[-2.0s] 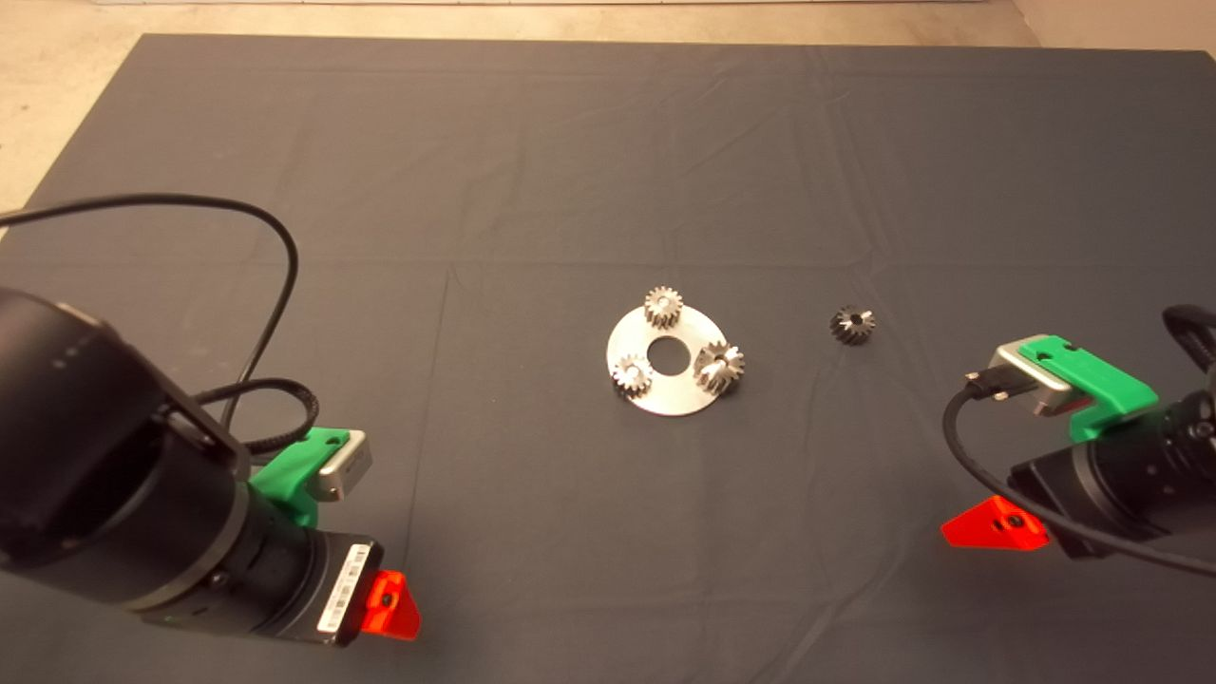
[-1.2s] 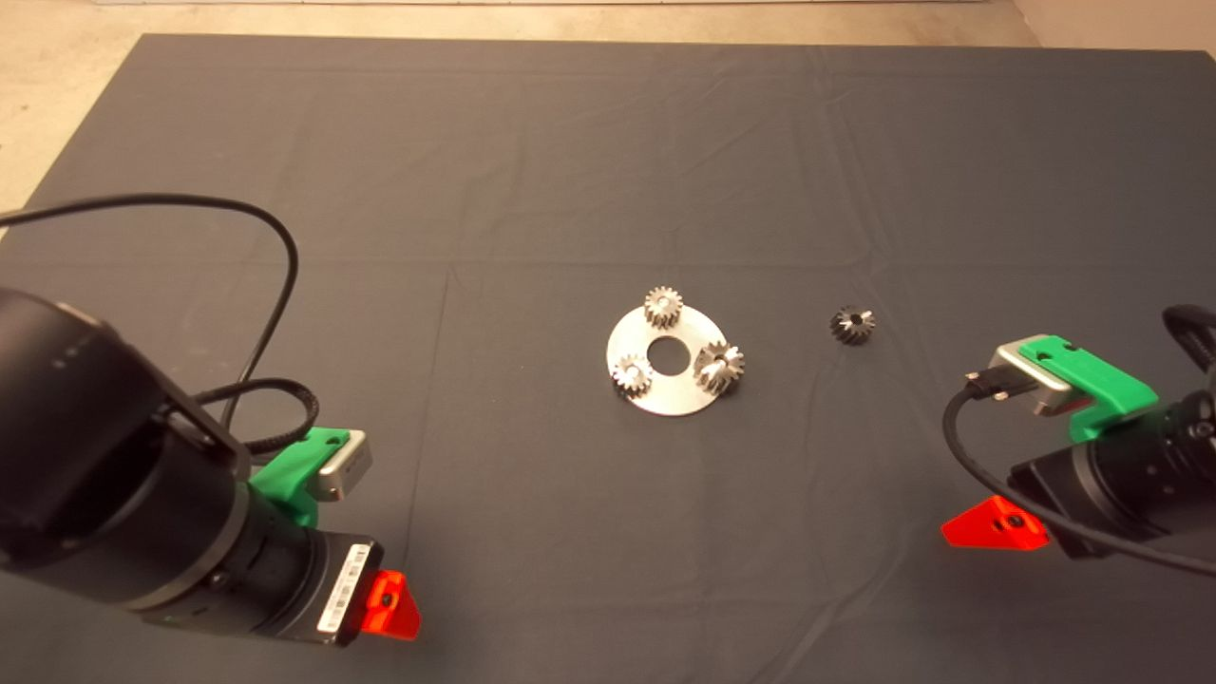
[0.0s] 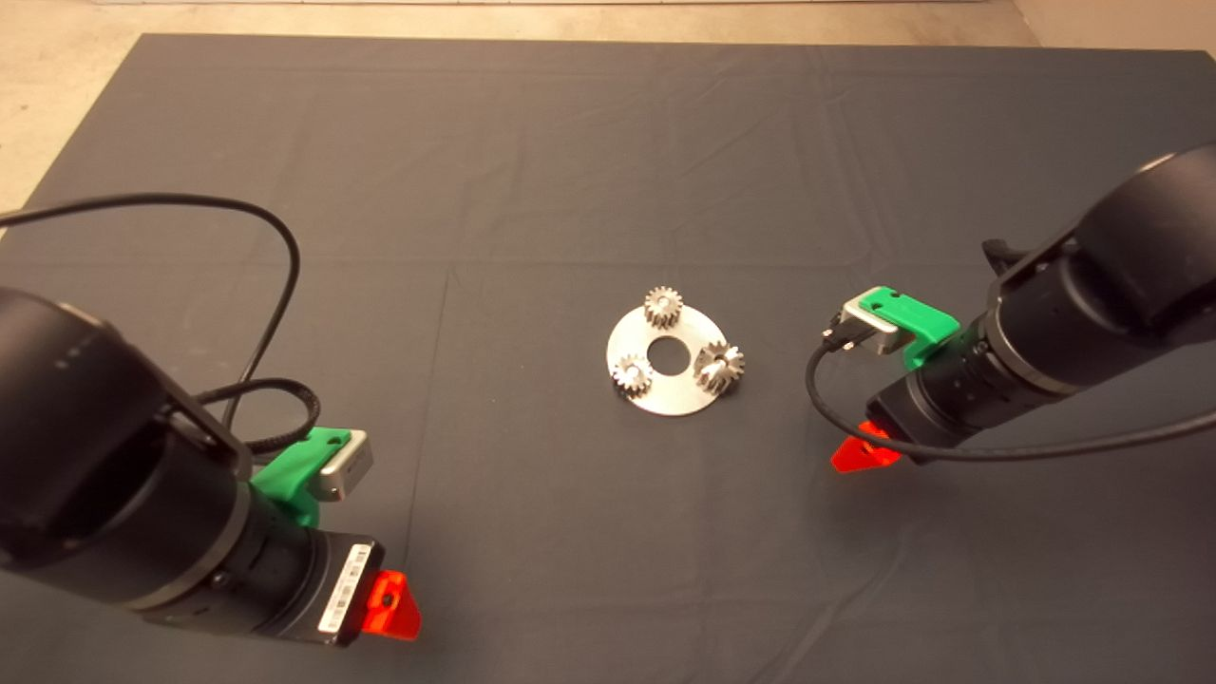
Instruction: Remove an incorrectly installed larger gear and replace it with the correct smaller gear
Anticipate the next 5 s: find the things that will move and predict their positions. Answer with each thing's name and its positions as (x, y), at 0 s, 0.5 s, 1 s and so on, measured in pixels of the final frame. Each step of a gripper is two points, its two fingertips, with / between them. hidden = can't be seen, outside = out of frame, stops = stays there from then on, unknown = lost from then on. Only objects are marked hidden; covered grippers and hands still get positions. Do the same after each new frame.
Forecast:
robot's right gripper: (844, 462)/(918, 414) (794, 442)/(859, 390) (761, 433)/(821, 379) (745, 426)/(804, 373) (732, 409)/(790, 360) (718, 404)/(776, 355) (714, 401)/(772, 352) (714, 399)/(771, 352) (715, 398)/(769, 353) (710, 395)/(763, 351) (713, 387)/(764, 348)

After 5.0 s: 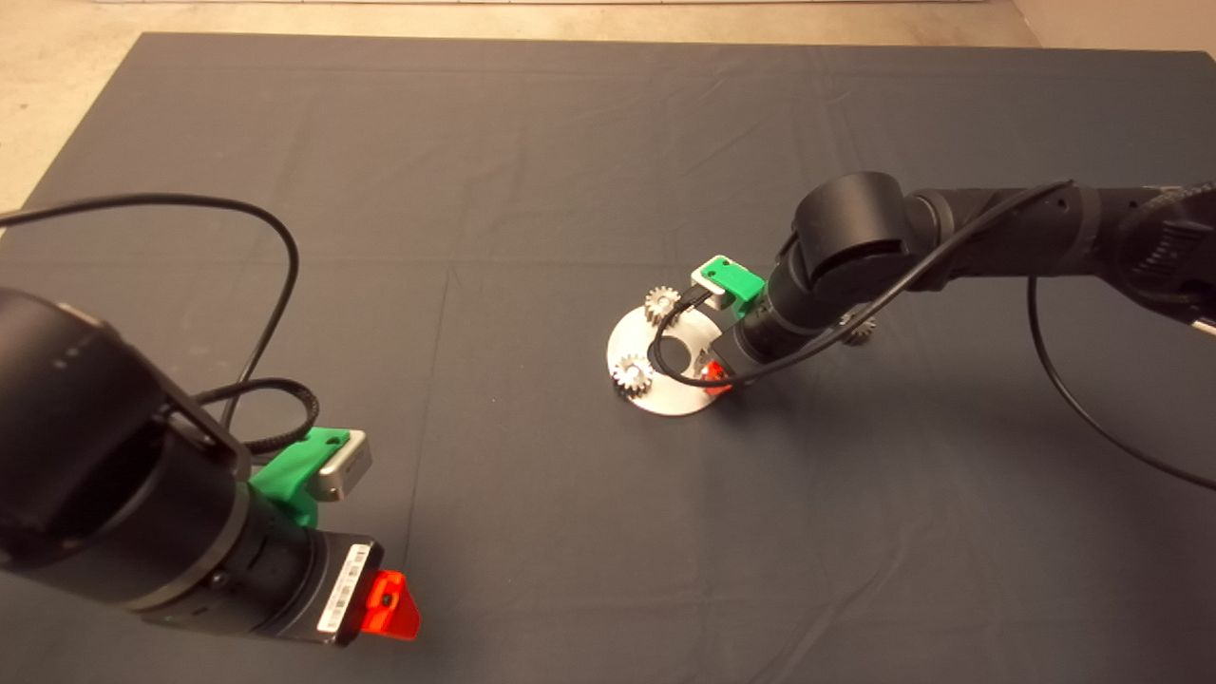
robot's right gripper: (713, 387)/(764, 348) (714, 386)/(763, 349) (701, 385)/(749, 349) (703, 384)/(748, 350) (691, 386)/(735, 354) (693, 383)/(731, 356) stops

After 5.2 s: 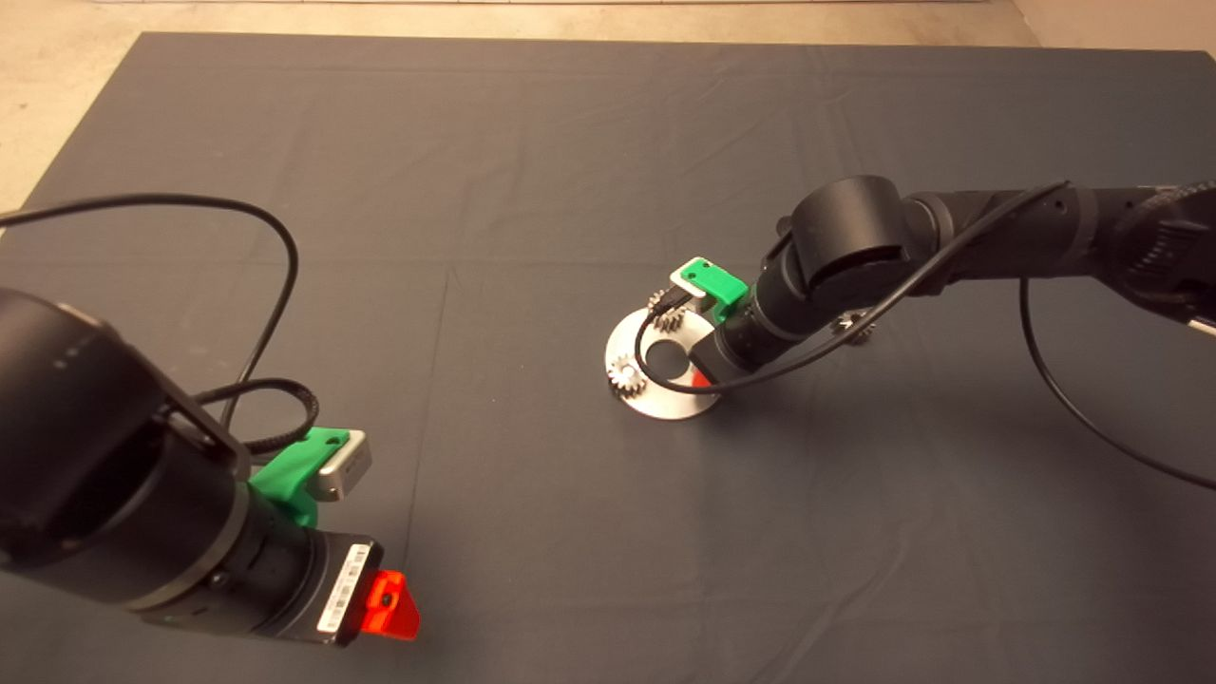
larger metal gear: (716, 369) (721, 343) (749, 355) (830, 370) (851, 391) (849, 418) (844, 436) (840, 447) stops
robot's right gripper: (697, 382)/(725, 359) (705, 351)/(735, 326) (728, 363)/(758, 336) (811, 378)/(844, 353) (837, 401)/(869, 376) (835, 429)/(867, 406) (834, 443)/(866, 421) (833, 459)/(865, 438) (833, 463)/(865, 441) (829, 468)/(866, 441) (840, 424)/(887, 391)

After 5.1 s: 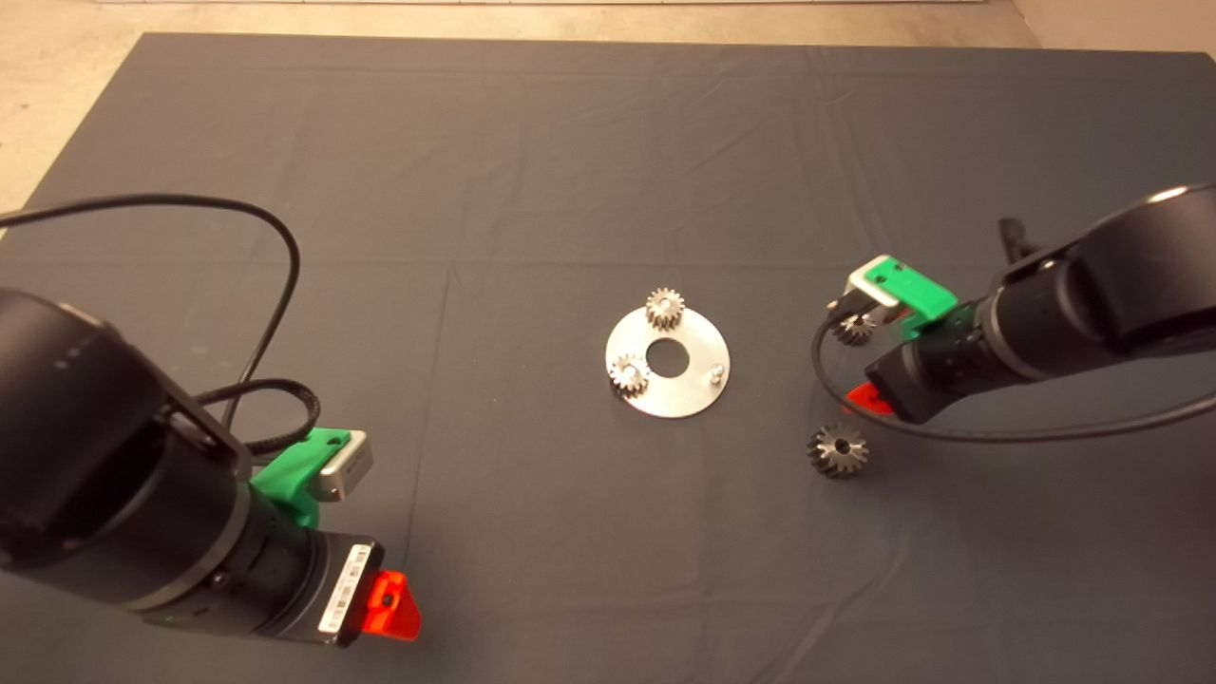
robot's right gripper: (849, 410)/(898, 377) (899, 399)/(961, 367) (900, 378)/(975, 347) (899, 349)/(976, 324) (896, 345)/(976, 333) (869, 337)/(943, 329) (853, 336)/(922, 332) (842, 333)/(910, 328) (841, 328)/(909, 324) (838, 326)/(905, 322) (830, 323)/(895, 319)

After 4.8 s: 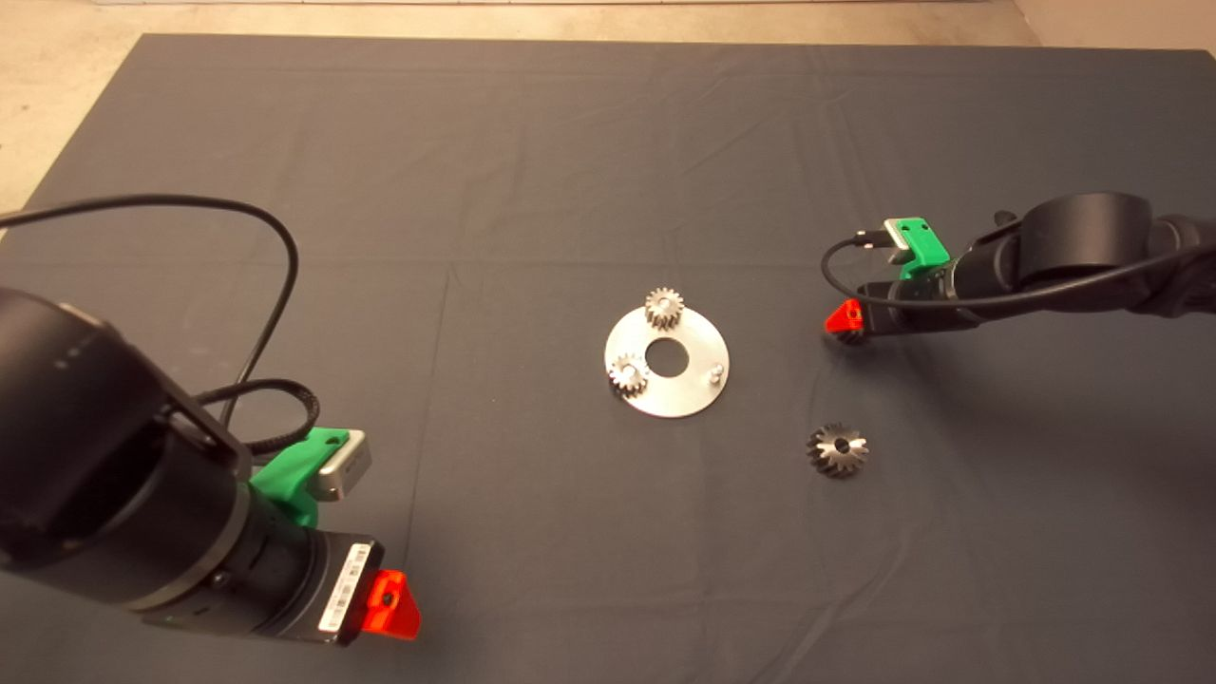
robot's right gripper: (832, 324)/(898, 320) (831, 325)/(891, 321) (830, 336)/(885, 332) (836, 336)/(887, 332) (830, 331)/(880, 328) (833, 328)/(875, 325) (834, 327)/(869, 325) (835, 327)/(865, 325) (836, 327)/(865, 325) stops

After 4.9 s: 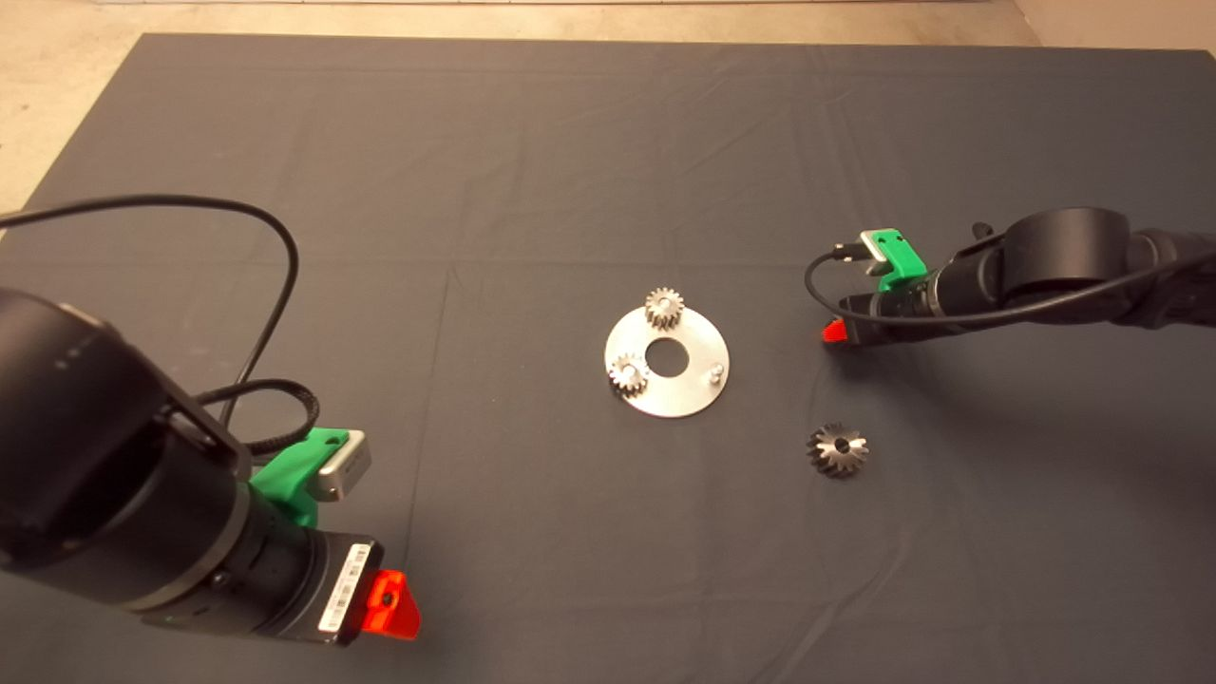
smaller metal gear: (844, 329) (835, 316) (798, 325) (784, 334) (760, 341) (746, 347) (739, 352) (737, 361) (735, 368) stops
robot's right gripper: (830, 330)/(857, 327) (822, 322)/(850, 313) (788, 334)/(814, 320) (775, 346)/(800, 332) (749, 351)/(774, 336) (739, 353)/(764, 337) (731, 360)/(756, 342) (732, 364)/(757, 346) (731, 374)/(756, 356) stops

